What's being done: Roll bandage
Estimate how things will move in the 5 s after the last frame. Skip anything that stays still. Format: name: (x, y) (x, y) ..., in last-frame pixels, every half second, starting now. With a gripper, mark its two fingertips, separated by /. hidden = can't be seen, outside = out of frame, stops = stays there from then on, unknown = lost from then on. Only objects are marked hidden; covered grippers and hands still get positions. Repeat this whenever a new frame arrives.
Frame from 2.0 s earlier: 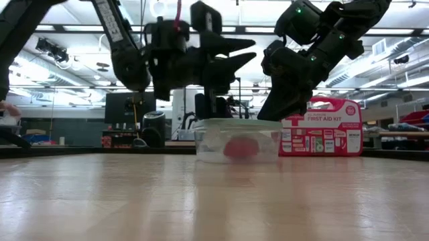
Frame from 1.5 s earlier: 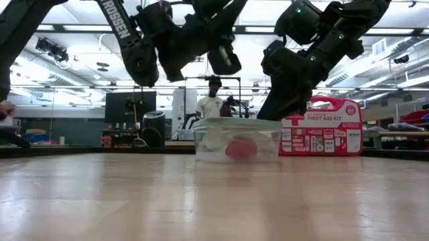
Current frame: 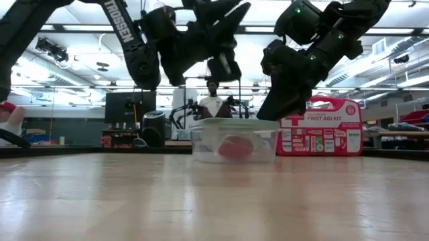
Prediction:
robot's left gripper: (248, 1)/outside (244, 9)/outside (261, 35)/(257, 24) (310, 48)/(311, 34) (328, 28)/(334, 16) (269, 85)/(276, 81) (247, 121)/(253, 118) (245, 111)/(250, 109) (238, 116)/(244, 115) (239, 119)/(244, 117) (242, 111)/(247, 110)
robot's right gripper: (259, 118)/(262, 124) (245, 86)/(248, 98) (252, 79)/(257, 91) (283, 64)/(286, 76) (299, 76)/(303, 86) (271, 60)/(272, 74) (249, 56)/(248, 71) (226, 46)/(223, 61) (218, 63)/(217, 77) (213, 59)/(212, 73) (211, 68)/(211, 82)

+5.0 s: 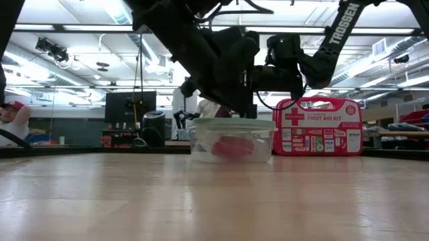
robot's left gripper: (242, 111)/(247, 110) (247, 96)/(252, 97) (248, 106)/(252, 107) (248, 106)/(252, 107) (244, 108)/(248, 109) (232, 119)/(235, 121) (234, 118)/(238, 119) (239, 114)/(243, 114) stops
robot's right gripper: (211, 68)/(211, 82) (219, 47)/(217, 62) (219, 59)/(218, 74) (217, 45)/(215, 60) (214, 64)/(213, 78) (220, 58)/(218, 71) (224, 50)/(221, 63) (220, 72)/(219, 86) (217, 81)/(216, 96) (222, 43)/(218, 56) (222, 45)/(218, 59)

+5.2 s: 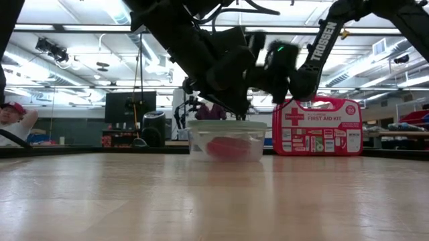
clear plastic container with green lid: (227, 141) (227, 141) (221, 127) (204, 141) stops
robot's left gripper: (240, 112)/(244, 113) (241, 111)/(245, 111) (242, 110)/(246, 110) (240, 112)/(244, 112) (240, 62)/(245, 59) outside (252, 20)/(253, 10) (226, 75)/(228, 68) (224, 87)/(226, 81) (219, 80)/(221, 74) (189, 91)/(190, 86)
robot's right gripper: (220, 52)/(217, 65) (228, 47)/(225, 60) (226, 80)/(224, 93) (230, 51)/(226, 65) (239, 33)/(232, 47) outside/(264, 7) (276, 27)/(270, 44) (281, 79)/(280, 88) (279, 96)/(279, 100) (268, 115)/(268, 117) (244, 83)/(246, 88)

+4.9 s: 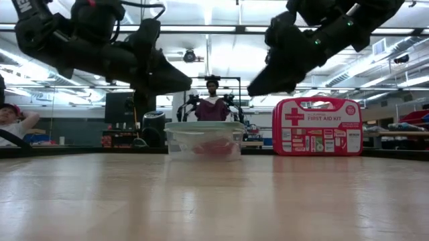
robot's left gripper: (191, 87)/(193, 83) (188, 92)/(190, 88) (187, 94)/(189, 90) (169, 122)/(173, 120) (170, 124)/(173, 122) (171, 123)/(174, 121) (180, 108)/(182, 105) (178, 65)/(179, 62) outside (139, 17)/(135, 10) (114, 50)/(108, 44)
robot's right gripper: (249, 90)/(250, 95) (246, 83)/(247, 90) (258, 108)/(257, 109) (242, 102)/(245, 99) (237, 116)/(239, 115) (239, 121)/(239, 118) (245, 101)/(241, 102) (279, 19)/(273, 28) outside outside (380, 6)/(360, 24)

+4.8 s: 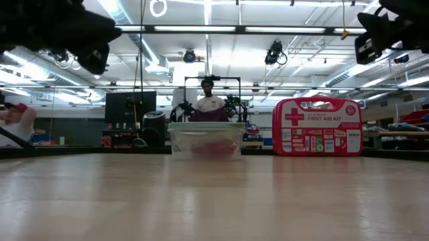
robot's left gripper: (122, 30)/(116, 22) (118, 65)/(114, 60) (120, 52)/(116, 45) (112, 81)/(108, 77) (112, 63)/(108, 57) (100, 96)/(96, 93) (97, 92)/(92, 89) (101, 83)/(97, 80) (108, 78)/(106, 74) (111, 60)/(108, 55) (111, 61)/(109, 56)
robot's right gripper: outside/(359, 14) (376, 8)/(357, 26) (376, 8)/(357, 26) outside/(366, 1) (387, 28)/(367, 45) (388, 33)/(368, 49) (394, 31)/(372, 47) (398, 29)/(375, 47) (383, 36)/(364, 52) (353, 47)/(343, 60) (351, 64)/(341, 76)

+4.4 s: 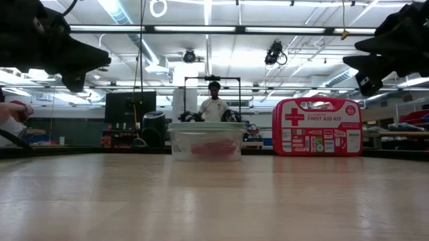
robot's right gripper: (356, 49)/(345, 62) (352, 58)/(342, 70) (353, 107)/(345, 116) (363, 142)/(355, 147) (361, 136)/(352, 142) (354, 116)/(346, 123) (350, 83)/(341, 93) (349, 80)/(340, 90) stops

